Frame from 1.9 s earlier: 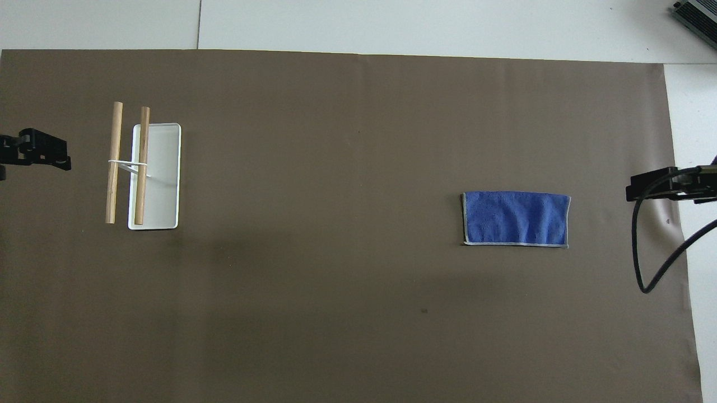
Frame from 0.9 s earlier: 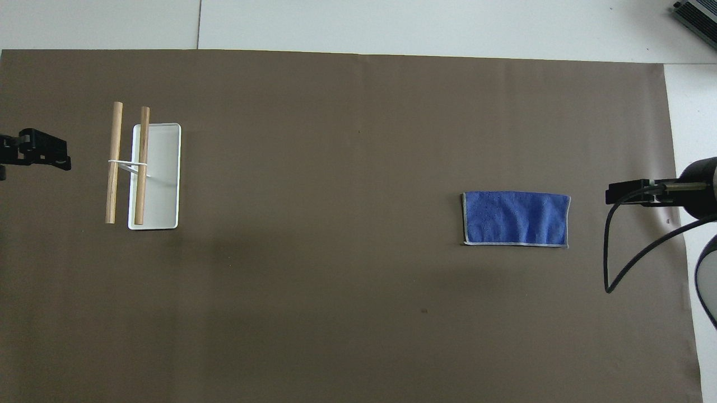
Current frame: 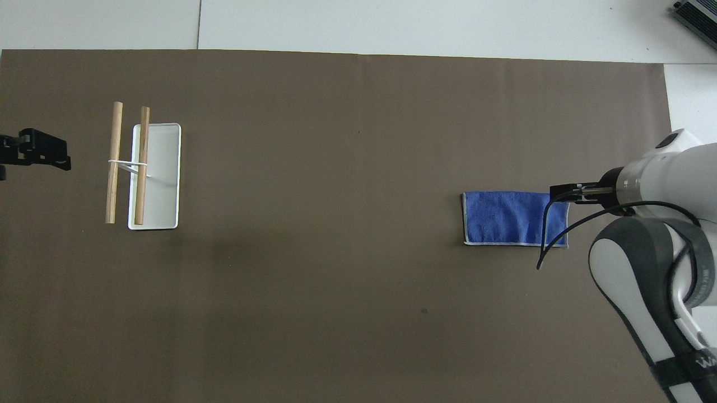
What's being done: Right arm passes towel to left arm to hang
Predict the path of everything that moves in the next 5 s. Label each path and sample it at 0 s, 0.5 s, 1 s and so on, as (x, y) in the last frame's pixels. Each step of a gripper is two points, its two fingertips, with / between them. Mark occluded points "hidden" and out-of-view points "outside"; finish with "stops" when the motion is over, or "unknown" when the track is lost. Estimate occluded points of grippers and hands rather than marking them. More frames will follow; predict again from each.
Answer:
blue towel: (516, 218) (516, 218) (516, 218) (516, 218) (515, 218) (510, 209) (491, 187) (443, 159) (360, 139) (283, 131) (248, 140)
left gripper: (69, 168)/(5, 178) (69, 168)/(5, 178) (69, 168)/(5, 178) (69, 168)/(5, 178) (69, 168)/(5, 178) (69, 168)/(5, 178) (69, 168)/(5, 178) (69, 168)/(5, 178) (69, 168)/(5, 178) (73, 168)/(8, 177) (86, 160)/(26, 180)
right gripper: (595, 206)/(640, 206) (549, 211)/(595, 211) (541, 222)/(578, 222) (541, 228)/(559, 228) (542, 227)/(550, 227) (539, 215)/(545, 215) (514, 183)/(520, 186) (463, 149)/(466, 155) (383, 128)/(382, 135) (316, 119)/(313, 125) (285, 123)/(281, 129)

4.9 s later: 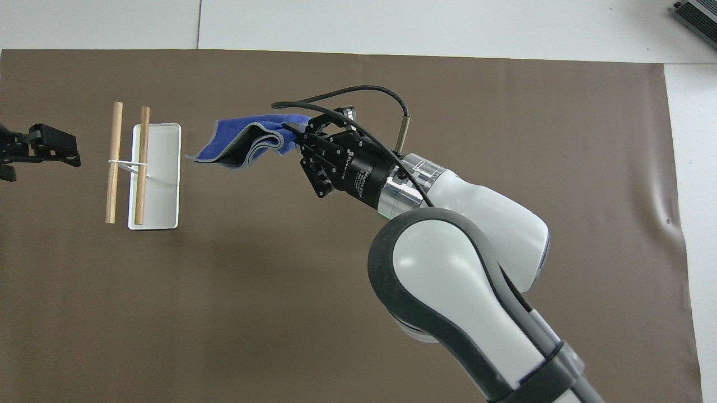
blue towel: (248, 140) (248, 138) (248, 138) (248, 138) (248, 138) (249, 137) (251, 136) (254, 135) (259, 134) (262, 134) (264, 141)
left gripper: (80, 165)/(15, 179) (118, 139)/(80, 182) (174, 124)/(153, 181) (211, 108)/(203, 172) (228, 98)/(223, 165) (233, 103)/(222, 161) (234, 113)/(221, 162) (233, 126)/(223, 164) (232, 135)/(226, 159) (230, 141)/(227, 152) (228, 141)/(226, 148)
right gripper: (285, 123)/(281, 130) (286, 121)/(282, 128) (286, 121)/(282, 128) (286, 121)/(282, 128) (286, 121)/(282, 128) (286, 120)/(283, 127) (288, 119)/(284, 126) (289, 118)/(286, 125) (293, 117)/(289, 123) (294, 116)/(290, 123) (298, 110)/(294, 129)

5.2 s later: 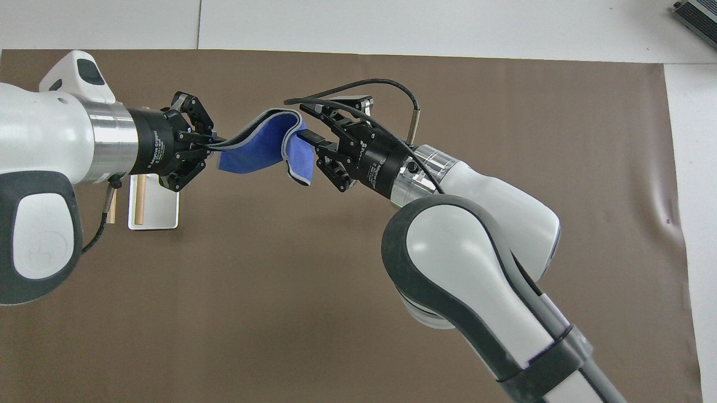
blue towel: (266, 146) (236, 156) (220, 163) (168, 183) (126, 183) (115, 176) (115, 175) (116, 171) (117, 167) (118, 166) (132, 169)
left gripper: (226, 140)/(225, 148) (219, 125)/(217, 133) (187, 136)/(185, 143) (129, 161)/(127, 168) (81, 163)/(77, 171) (55, 158)/(51, 166) (63, 147)/(60, 155) (70, 139)/(66, 147) (73, 133)/(70, 141) (78, 133)/(75, 141) (76, 115)/(71, 152)
right gripper: (300, 105)/(296, 133) (356, 86)/(373, 127) (423, 93)/(457, 117) (506, 122)/(552, 131) (577, 135)/(625, 140) (645, 163)/(681, 165) (665, 187)/(694, 187) (669, 191)/(697, 191) (673, 193)/(700, 193) (694, 193)/(712, 192) (694, 195)/(712, 193)

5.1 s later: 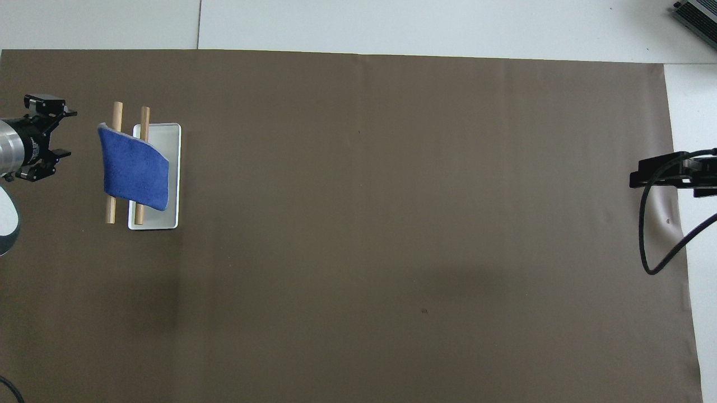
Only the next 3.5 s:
left gripper: (76, 113)/(71, 153) (76, 113)/(62, 159) (73, 135)/(26, 169) (75, 166)/(11, 185) (84, 174)/(14, 192) (78, 159)/(7, 180) (74, 155)/(3, 176) (72, 157)/(0, 175)

